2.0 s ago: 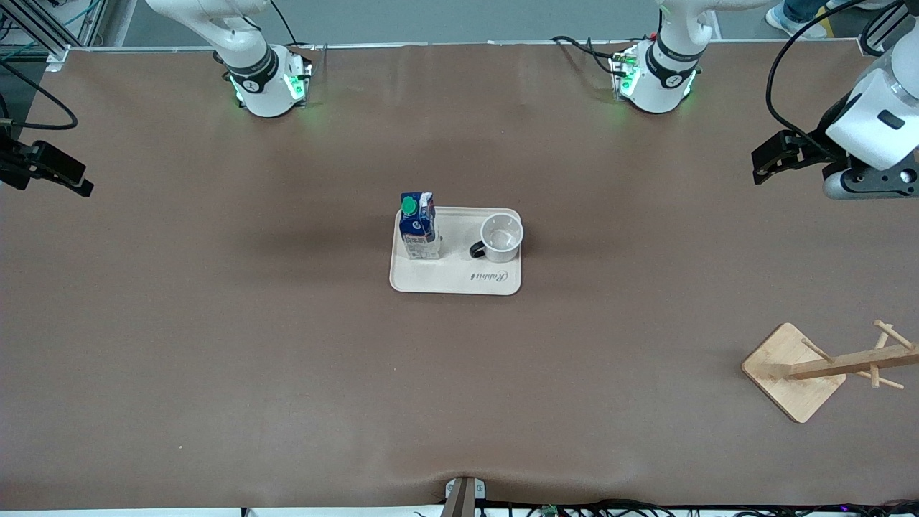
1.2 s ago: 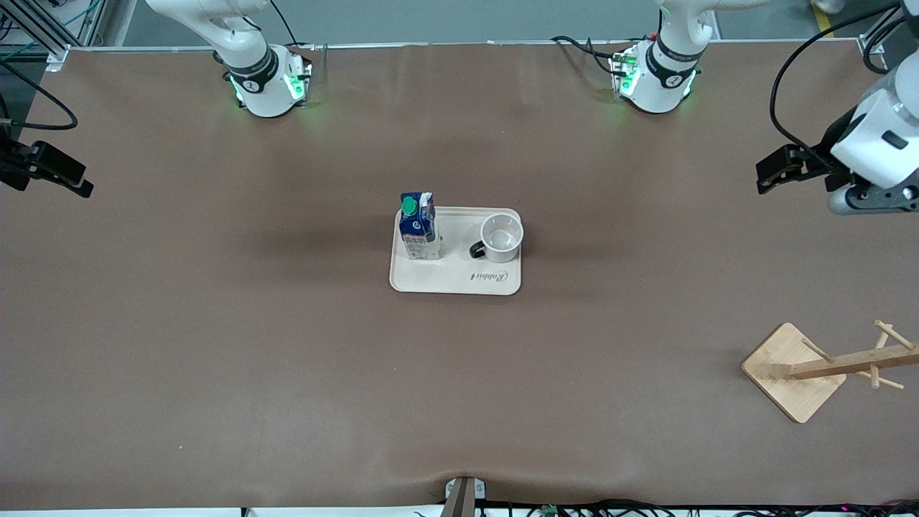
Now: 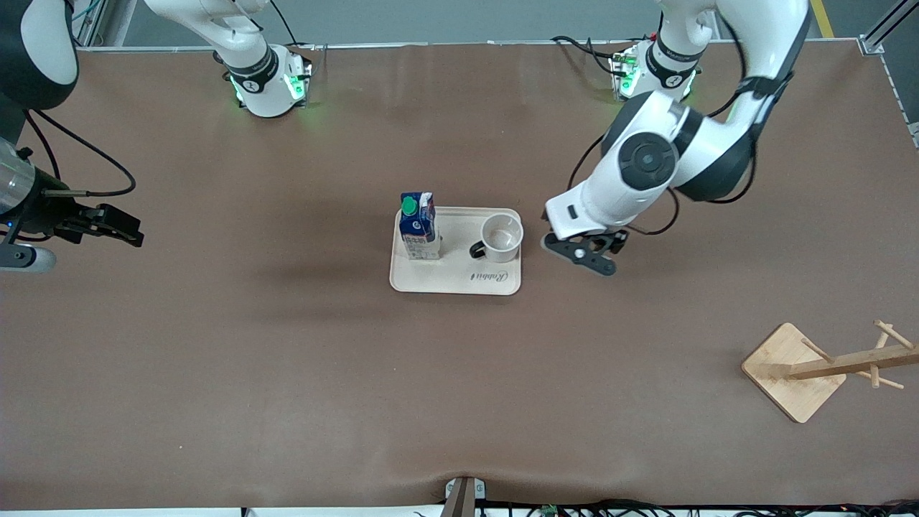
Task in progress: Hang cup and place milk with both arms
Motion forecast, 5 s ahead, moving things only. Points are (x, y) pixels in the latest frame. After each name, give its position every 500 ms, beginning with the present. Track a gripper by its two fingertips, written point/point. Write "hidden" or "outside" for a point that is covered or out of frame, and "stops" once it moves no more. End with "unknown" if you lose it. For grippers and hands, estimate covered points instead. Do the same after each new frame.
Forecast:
white smiley mug with black handle: (500, 237) hidden hidden hidden hidden (551, 260) (595, 262) (691, 273) (767, 278) (821, 278) (854, 284)
robot's left gripper: (554, 227)/(594, 246) (508, 236)/(540, 259) (500, 241)/(520, 258) (499, 246)/(504, 250) (498, 257)/(500, 258) (540, 269)/(542, 270) (619, 269)/(622, 270) (714, 285)/(717, 286) (800, 283)/(803, 284) (851, 284)/(854, 285) (889, 293)/(892, 294)
robot's right gripper: (82, 238)/(139, 241) (83, 235)/(140, 238) (107, 240)/(161, 242) (172, 229)/(220, 227) (234, 223)/(282, 215) (280, 227)/(326, 216) (357, 213)/(399, 204) (377, 214)/(419, 206) (392, 212)/(433, 206) (405, 212)/(430, 208) (404, 211)/(425, 209)

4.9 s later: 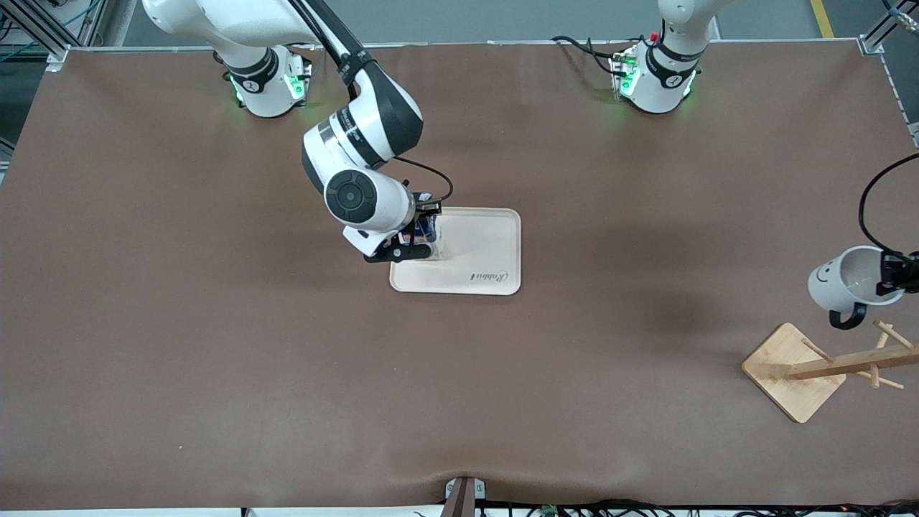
blue and white milk carton: (419, 227) (364, 234) (282, 237) (199, 263) (187, 270) (183, 272) stops
white smiley mug with black handle: (850, 281) (872, 294) (884, 302) (860, 352) (866, 327) (863, 330) stops
robot's left gripper: (880, 290)/(883, 291) (905, 302)/(909, 303) (918, 309)/outside (893, 313)/outside (865, 300)/outside (838, 268)/(898, 268) (804, 234)/(866, 231) (760, 210)/(826, 209) (757, 185)/(822, 182) (762, 166)/(826, 161) (766, 158)/(830, 153)
robot's right gripper: (406, 213)/(428, 211) (344, 221)/(367, 219) (256, 224)/(279, 222) (169, 250)/(193, 249) (157, 258)/(178, 255) (154, 259)/(175, 257) (147, 261)/(176, 259) (140, 263)/(180, 259) (100, 291)/(147, 285) (34, 303)/(94, 294) outside/(57, 278)

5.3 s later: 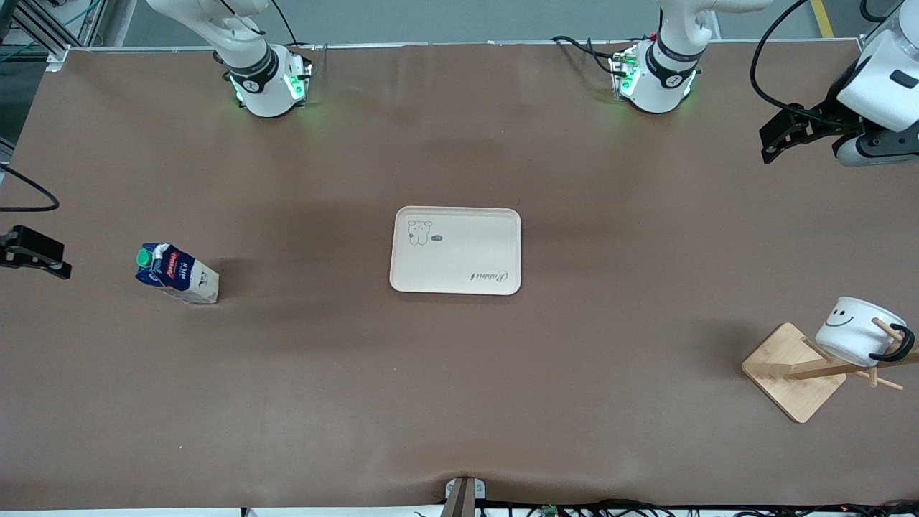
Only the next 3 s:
robot's left gripper: (767, 158)/(831, 153) (776, 158)/(840, 152) (782, 155)/(845, 148) stops
robot's right gripper: outside/(65, 274) (18, 243)/(78, 233) (6, 203)/(65, 197) (34, 189)/(89, 187) (33, 180)/(89, 180) (16, 171)/(77, 171) (15, 170)/(75, 171)

